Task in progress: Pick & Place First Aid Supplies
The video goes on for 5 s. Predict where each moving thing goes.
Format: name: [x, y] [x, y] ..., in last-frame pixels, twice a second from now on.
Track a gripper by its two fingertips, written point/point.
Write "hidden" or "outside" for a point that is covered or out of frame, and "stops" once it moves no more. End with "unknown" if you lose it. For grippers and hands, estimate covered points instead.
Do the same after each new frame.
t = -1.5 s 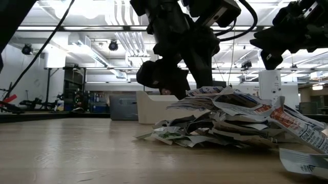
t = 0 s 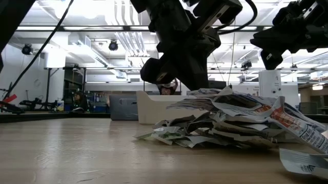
robot's left gripper: [205, 96]/[206, 96] [205, 94]/[205, 94] [205, 93]/[205, 93] [202, 95]/[207, 92] [198, 110]/[208, 103] [198, 110]/[209, 102] [201, 104]/[212, 96] [199, 106]/[210, 98] [199, 106]/[209, 98] [202, 108]/[213, 100] [205, 108]/[214, 102]

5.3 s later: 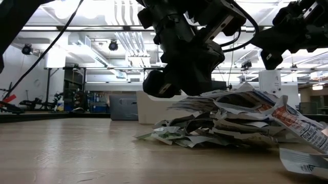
small white packet: [211, 94] [211, 95] [208, 88] [208, 80] [213, 64] [221, 30] [202, 4] [176, 19] [156, 45] [137, 60] [131, 76]
robot's left gripper: [210, 107]/[210, 106] [210, 103]/[210, 103] [204, 79]/[204, 79] [202, 63]/[202, 63] [204, 46]/[204, 46] [210, 15]/[210, 15] outside [170, 11]/[170, 11] [150, 38]/[150, 38] [133, 50]/[133, 50] [129, 67]/[129, 67]

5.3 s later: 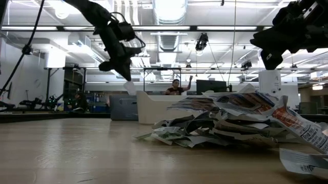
small white packet: [130, 88] [131, 100] [132, 108] [132, 116] stops
robot's left gripper: [129, 79]/[129, 79] [131, 90]/[131, 90] [134, 93]/[134, 93] [153, 43]/[153, 43] outside [167, 7]/[167, 6] [172, 49]/[172, 49] [167, 60]/[175, 51] [164, 98]/[181, 82] [167, 105]/[185, 90] [169, 105]/[186, 90]

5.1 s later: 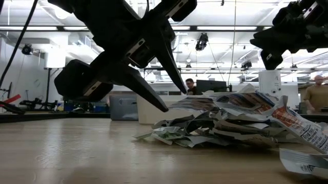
crinkled white packet: [197, 104] [204, 108] [204, 108] [210, 108] [213, 109] [201, 98] [167, 123] [159, 131] stops
orange and white printed packet: [302, 127] [302, 127] [302, 127] [304, 127] [307, 127] stops
robot's left gripper: [169, 105]/[186, 90] [174, 114]/[192, 99] [176, 114]/[193, 99] [186, 107]/[191, 102] [193, 100]/[193, 100] [188, 79]/[188, 79] [156, 59]/[156, 59] [149, 60]/[150, 60] [143, 95]/[159, 79] [140, 123]/[157, 105] [139, 124]/[156, 108]

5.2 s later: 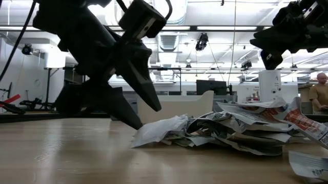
crinkled white packet: [159, 130] [157, 131] [156, 131] [155, 131] [157, 129] [159, 122] [160, 91] [192, 12] [144, 26] [137, 66] [137, 95]
robot's left gripper: [144, 125]/[161, 108] [149, 131]/[165, 116] [156, 125]/[159, 121] [157, 123]/[159, 122] [156, 124]/[163, 117] [158, 121]/[165, 114] [167, 73]/[168, 72] [186, 2]/[186, 2] [140, 14]/[140, 14] [135, 58]/[135, 58] [137, 88]/[137, 88]

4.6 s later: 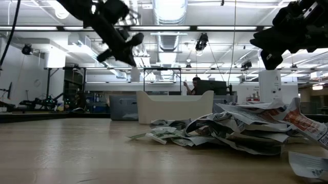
crinkled white packet: [135, 75] [137, 101] [138, 106] [137, 113] stops
robot's left gripper: [135, 64]/[135, 64] [137, 92]/[137, 92] [139, 97]/[139, 97] [133, 98]/[138, 95] [134, 59]/[139, 54] [148, 16]/[153, 6] [179, 14]/outside [219, 57]/[227, 52] [235, 73]/[239, 71] [254, 72]/[258, 72] [256, 83]/[260, 84]
robot's right gripper: [253, 38]/[250, 42] [253, 38]/[250, 42] [253, 38]/[250, 42] [253, 38]/[250, 42] [253, 37]/[250, 42] [254, 36]/[251, 41] [259, 34]/[256, 38] [259, 34]/[255, 39] [260, 43]/[257, 47] [261, 43]/[257, 49] [262, 49]/[258, 53]

